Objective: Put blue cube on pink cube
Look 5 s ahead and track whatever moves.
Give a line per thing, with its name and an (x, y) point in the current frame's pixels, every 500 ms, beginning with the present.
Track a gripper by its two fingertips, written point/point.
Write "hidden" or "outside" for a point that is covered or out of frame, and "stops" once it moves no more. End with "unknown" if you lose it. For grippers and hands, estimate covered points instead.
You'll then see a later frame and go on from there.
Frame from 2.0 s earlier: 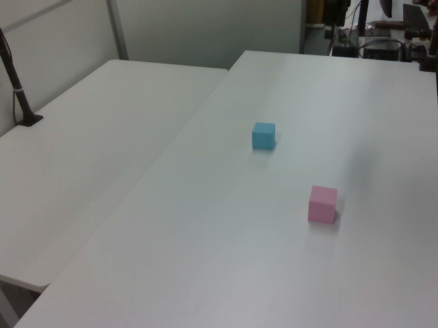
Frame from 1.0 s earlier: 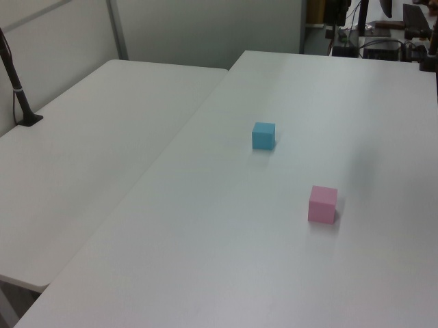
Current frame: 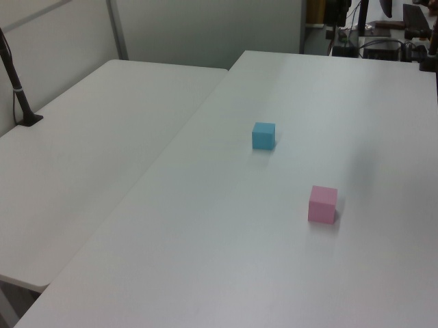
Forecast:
gripper: (341, 27)/(330, 39) (341, 27)/(331, 39) (342, 27)/(331, 39) (342, 27)/(331, 39) (338, 29)/(327, 42) (312, 51)/(301, 59) (288, 76)/(276, 84) (279, 97)/(269, 109) (275, 113)/(266, 127) (272, 115)/(265, 131) (271, 119)/(264, 136)

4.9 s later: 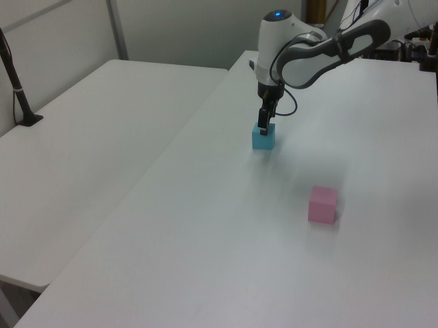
blue cube: (264, 136) (263, 132) (263, 108) (285, 73) (316, 45) (321, 50) (328, 89) (329, 145) (326, 176) (325, 180) (324, 184)
gripper: (272, 118)/(264, 134) (269, 126)/(265, 137) (269, 102)/(263, 111) (293, 65)/(287, 72) (325, 37)/(318, 43) (329, 43)/(324, 50) (335, 78)/(332, 85) (334, 139)/(331, 150) (332, 169)/(329, 181) (331, 170)/(328, 183) (331, 160)/(325, 183)

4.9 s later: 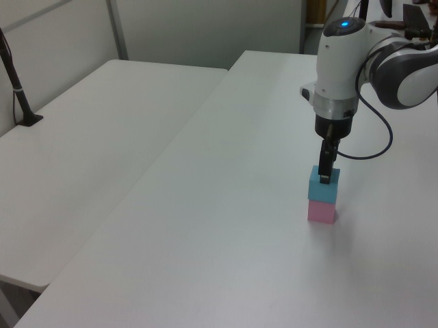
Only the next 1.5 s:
gripper: (331, 159)/(325, 183) (327, 131)/(316, 152) (329, 51)/(314, 66) (332, 35)/(320, 49)

